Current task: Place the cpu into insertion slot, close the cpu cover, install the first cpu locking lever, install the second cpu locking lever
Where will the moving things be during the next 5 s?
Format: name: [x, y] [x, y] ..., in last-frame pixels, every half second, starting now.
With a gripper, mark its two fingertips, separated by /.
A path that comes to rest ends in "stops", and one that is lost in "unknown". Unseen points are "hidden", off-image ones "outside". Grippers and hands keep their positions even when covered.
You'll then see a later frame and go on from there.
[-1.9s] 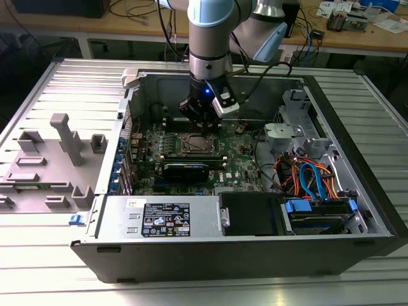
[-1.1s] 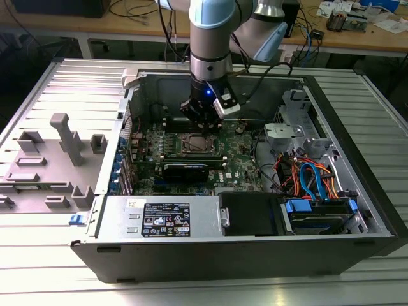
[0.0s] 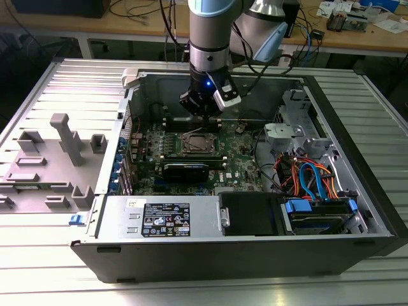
gripper: [205, 125]/[205, 125] [203, 123]/[202, 123] [198, 121]/[198, 121] [195, 121]/[195, 121] [195, 123]/[195, 123] stops

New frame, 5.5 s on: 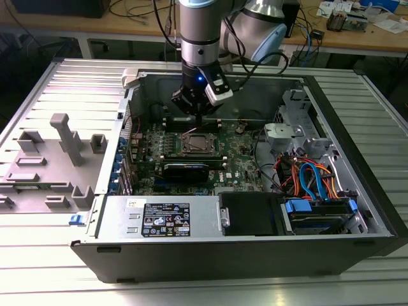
gripper: [199, 125]/[198, 125] [201, 126]/[200, 126] [201, 127]/[201, 127] [202, 128]/[202, 128] [203, 129]/[203, 129] stops

